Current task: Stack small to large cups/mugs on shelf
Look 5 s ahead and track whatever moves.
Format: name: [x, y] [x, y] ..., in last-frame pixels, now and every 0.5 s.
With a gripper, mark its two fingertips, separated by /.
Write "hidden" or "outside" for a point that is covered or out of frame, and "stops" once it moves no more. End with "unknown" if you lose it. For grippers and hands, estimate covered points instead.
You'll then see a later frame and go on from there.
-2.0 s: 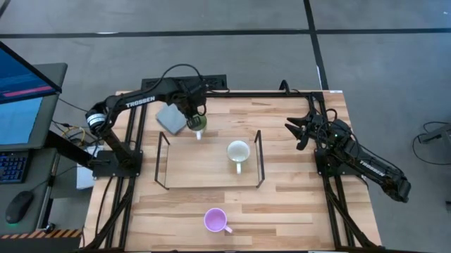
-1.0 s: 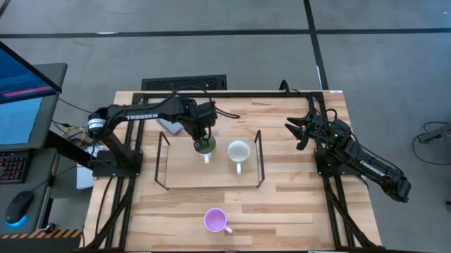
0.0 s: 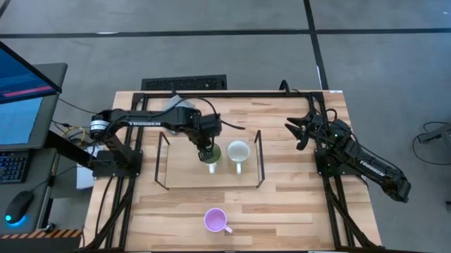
robot's left gripper: [209, 144]/[209, 144] [210, 144]/[211, 144] [210, 143]/[211, 145] [211, 143]/[211, 145] [211, 142]/[212, 147] [208, 129]/[210, 137] [189, 101]/[193, 110] [167, 112]/[170, 120] [159, 119]/[162, 127] [164, 141]/[161, 150] [178, 170]/[173, 179]

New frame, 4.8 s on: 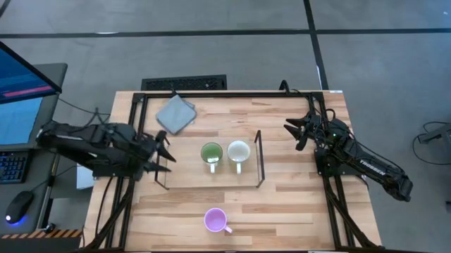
robot's left gripper: [176, 161]/[171, 170] [185, 174]/[183, 183] [194, 183]/[197, 192] [199, 192]/[204, 200] [200, 196]/[206, 203] [204, 207]/[210, 213] [206, 210]/[212, 216] [207, 210]/[213, 216] [209, 211]/[214, 218] stops

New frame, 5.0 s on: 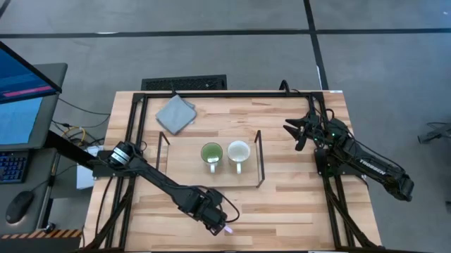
purple mug: [217, 220] [206, 207] [195, 194] [185, 181] [183, 167] [183, 156] [186, 154] [185, 156] stops
robot's left gripper: [209, 213]/[213, 217] [209, 212]/[209, 212] [208, 208]/[208, 208] [180, 167]/[180, 167] [181, 147]/[181, 147] [184, 141]/[184, 141] [184, 140]/[184, 140] [186, 144]/[186, 144] stops

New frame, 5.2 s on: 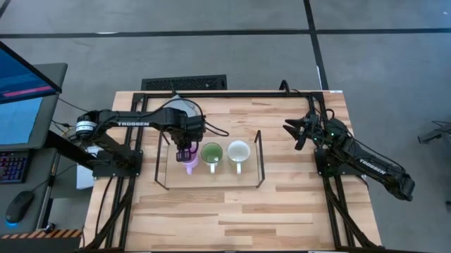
robot's left gripper: [189, 145]/[189, 146] [188, 146]/[188, 147] [189, 147]/[189, 148] [189, 147]/[189, 148] [189, 146]/[189, 149] [188, 145]/[188, 153] [188, 143]/[188, 154] [183, 134]/[183, 145] [160, 96]/[163, 111] [155, 102]/[162, 114] [144, 104]/[151, 113]

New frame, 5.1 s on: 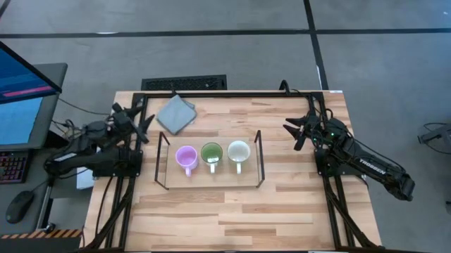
robot's left gripper: [146, 105]/[154, 114] [152, 107]/[160, 115] [159, 111]/[167, 119] [158, 108]/[166, 115] [159, 107]/[167, 115] [151, 102]/[161, 108] [145, 100]/[155, 104] [141, 98]/[151, 101] stops
robot's right gripper: [283, 125]/[286, 119] [283, 125]/[286, 118] [285, 122]/[288, 115] [286, 120]/[289, 113] [286, 121]/[289, 114] [286, 121]/[289, 114] [286, 121]/[289, 114] [286, 121]/[289, 115] [285, 122]/[288, 116] [286, 120]/[289, 114] [289, 118]/[292, 112]

